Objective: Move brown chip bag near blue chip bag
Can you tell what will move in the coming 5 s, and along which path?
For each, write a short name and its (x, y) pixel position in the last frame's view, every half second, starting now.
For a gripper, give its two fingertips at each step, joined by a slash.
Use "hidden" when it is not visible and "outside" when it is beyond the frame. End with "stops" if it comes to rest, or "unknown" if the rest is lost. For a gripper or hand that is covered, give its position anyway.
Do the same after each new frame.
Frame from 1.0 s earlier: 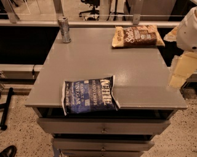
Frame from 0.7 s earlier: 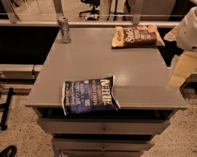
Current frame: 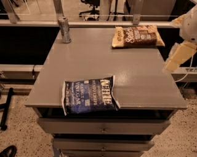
brown chip bag: (138, 36) (138, 36) (138, 36) (138, 36) (138, 36) (138, 36) (138, 36) (135, 36) (132, 36) (131, 37) (125, 51)
robot gripper: (165, 71)/(171, 24) (157, 55)/(166, 14) (149, 51)/(159, 16) (143, 50)/(153, 21) (140, 50)/(150, 26) (140, 47)/(147, 29) (141, 41)/(143, 33) (138, 35)/(140, 30) (135, 29)/(136, 25) (133, 29)/(135, 25) (127, 45)/(129, 41)

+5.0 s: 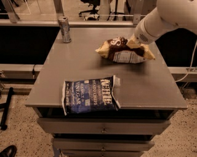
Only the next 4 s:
brown chip bag: (125, 51) (122, 56) (120, 61) (119, 65) (118, 69) stops
robot gripper: (127, 45)/(129, 41) (124, 54)/(126, 50) (122, 59)/(124, 55) (121, 63)/(123, 58) (120, 66)/(122, 61) (120, 72)/(126, 59) (122, 82)/(141, 48) (140, 77)/(155, 41) (164, 70)/(170, 30)

